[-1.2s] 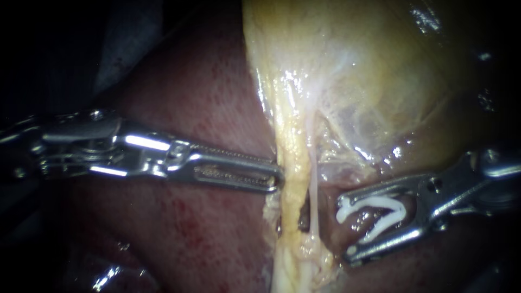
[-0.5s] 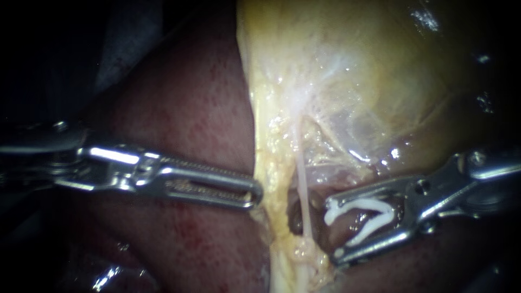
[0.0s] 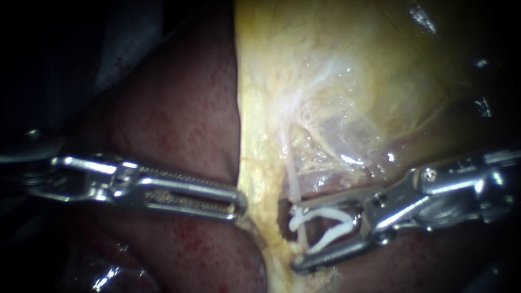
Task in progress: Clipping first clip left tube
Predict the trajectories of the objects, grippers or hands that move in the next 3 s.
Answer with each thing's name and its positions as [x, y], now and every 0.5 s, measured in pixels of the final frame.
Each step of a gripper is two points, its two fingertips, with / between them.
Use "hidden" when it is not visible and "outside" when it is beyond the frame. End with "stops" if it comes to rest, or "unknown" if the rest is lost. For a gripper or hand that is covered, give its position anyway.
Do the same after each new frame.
white surgical clip: [322, 229] [301, 233] [282, 243] [274, 249] [269, 252] stops
right gripper: [291, 210]/[294, 267] [278, 208]/[273, 267] [261, 227]/[256, 278] [250, 238]/[250, 280] [243, 248]/[245, 274] [242, 252]/[243, 264] [242, 253]/[243, 265]

